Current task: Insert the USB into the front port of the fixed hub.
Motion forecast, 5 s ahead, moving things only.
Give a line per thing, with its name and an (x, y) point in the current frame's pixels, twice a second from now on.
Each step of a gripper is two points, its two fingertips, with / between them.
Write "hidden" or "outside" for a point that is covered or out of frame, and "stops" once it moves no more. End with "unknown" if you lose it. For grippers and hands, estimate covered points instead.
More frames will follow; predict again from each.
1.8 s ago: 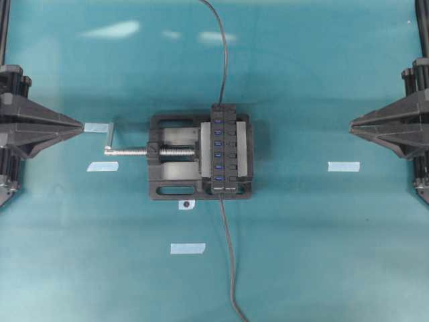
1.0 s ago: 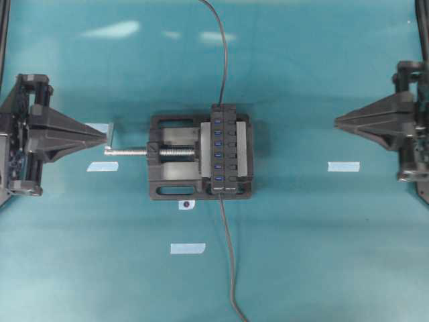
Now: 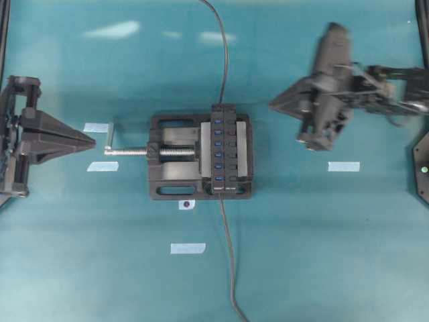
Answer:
black USB plug with cable: (219, 108) (219, 108) (219, 108) (219, 108) (219, 108) (219, 108) (218, 108) (218, 108) (216, 108) (216, 113) (216, 120)
left gripper: (96, 142)/(96, 146) (91, 142)/(91, 146) (90, 142)/(90, 146) (89, 142)/(89, 146) (87, 141)/(87, 145) (83, 140)/(83, 144) (83, 140)/(83, 144) (83, 140)/(83, 144) (81, 140)/(81, 144) stops
right gripper: (269, 103)/(269, 107) (249, 103)/(250, 106) (239, 103)/(240, 107) (230, 104)/(230, 107) (223, 104)/(222, 111) (222, 100)/(218, 123) (218, 102)/(213, 119) (215, 104)/(211, 117) (212, 107)/(210, 112) (212, 113)/(210, 117) (212, 120)/(211, 124)

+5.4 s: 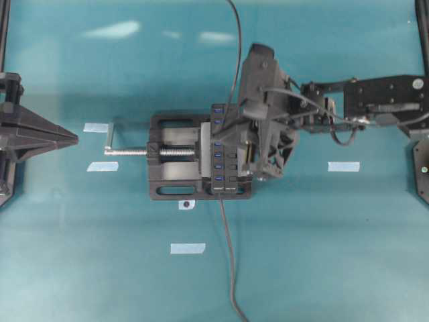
black USB plug with cable: (217, 135) (217, 152) (217, 165) (217, 175) stops
right gripper: (212, 135)/(212, 139) (213, 152)/(212, 156) (213, 165)/(212, 169) (214, 174)/(212, 178) stops

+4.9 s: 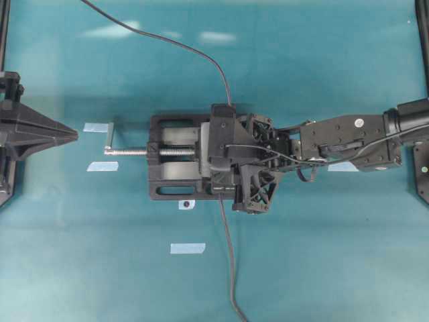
left gripper: (78, 134)/(78, 138) (76, 135)/(76, 139) (76, 136)/(76, 140) (74, 136)/(74, 140) (71, 135)/(71, 139) (70, 134)/(70, 139) (71, 136)/(71, 140) (71, 138)/(71, 142) (71, 139)/(71, 143) stops
right gripper: (213, 174)/(212, 180) (213, 175)/(212, 181) (217, 156)/(214, 186) (244, 142)/(240, 180) (261, 140)/(259, 178) (271, 144)/(270, 181) (271, 145)/(272, 183) stops

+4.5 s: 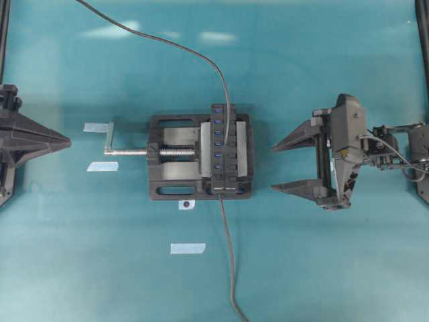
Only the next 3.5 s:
left gripper: (71, 141)/(71, 145) (71, 141)/(71, 145) (71, 142)/(71, 146) (70, 142)/(70, 146) (70, 142)/(70, 146) (69, 141)/(69, 145) (67, 137)/(67, 141) (62, 130)/(62, 135)
right gripper: (271, 149)/(271, 187) (272, 149)/(271, 186) (272, 148)/(271, 185) (269, 147)/(268, 183) (266, 148)/(266, 185) (265, 152)/(265, 188) (263, 154)/(263, 188) (261, 152)/(261, 186)

